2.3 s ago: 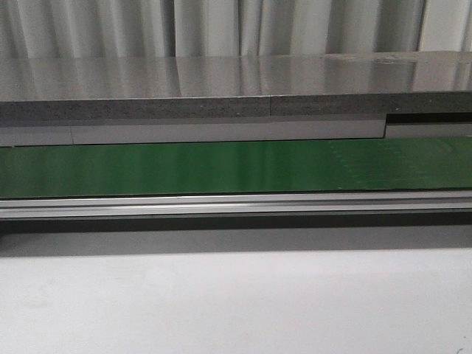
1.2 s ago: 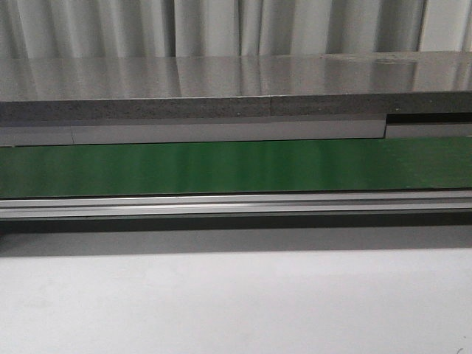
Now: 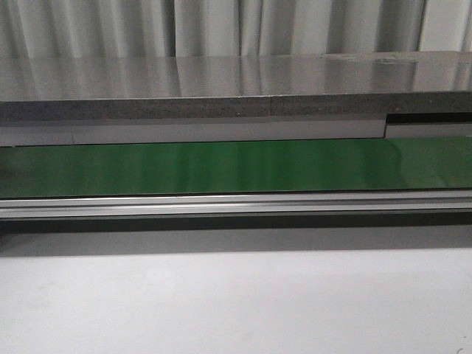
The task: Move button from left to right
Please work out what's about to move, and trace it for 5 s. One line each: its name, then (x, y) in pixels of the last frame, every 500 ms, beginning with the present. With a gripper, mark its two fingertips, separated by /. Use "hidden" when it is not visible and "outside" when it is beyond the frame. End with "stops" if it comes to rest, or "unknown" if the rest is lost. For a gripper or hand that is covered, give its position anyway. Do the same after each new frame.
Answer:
black push button with yellow cap: hidden hidden hidden (15, 161) (47, 161) (79, 160) (111, 159) (142, 158) (173, 158) (204, 157) (235, 156)
robot's left gripper: outside outside/(5, 152) outside outside outside stops

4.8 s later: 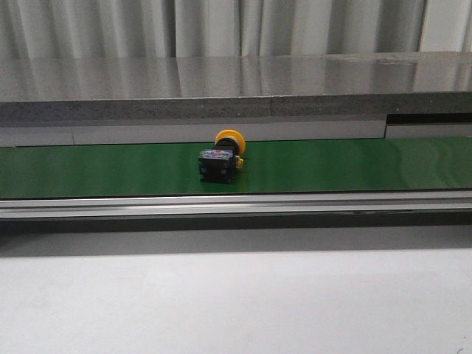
black push button with yellow cap: (223, 156) (254, 156) (284, 155) (316, 154) (348, 153) (379, 153) (406, 154) (432, 149) hidden hidden hidden
robot's right gripper: outside outside outside outside (444, 60)/outside (382, 100)/(437, 107) (377, 159)/(428, 162) (399, 164)/(428, 165) outside outside outside

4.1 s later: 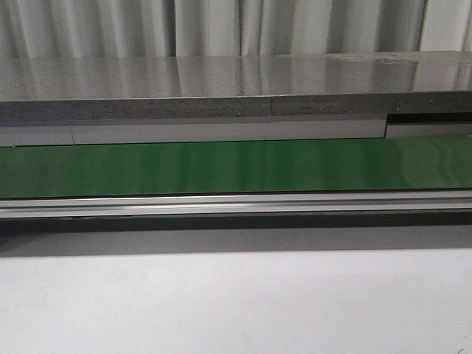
robot's right gripper: outside outside outside outside outside (454, 12)/outside outside outside stops

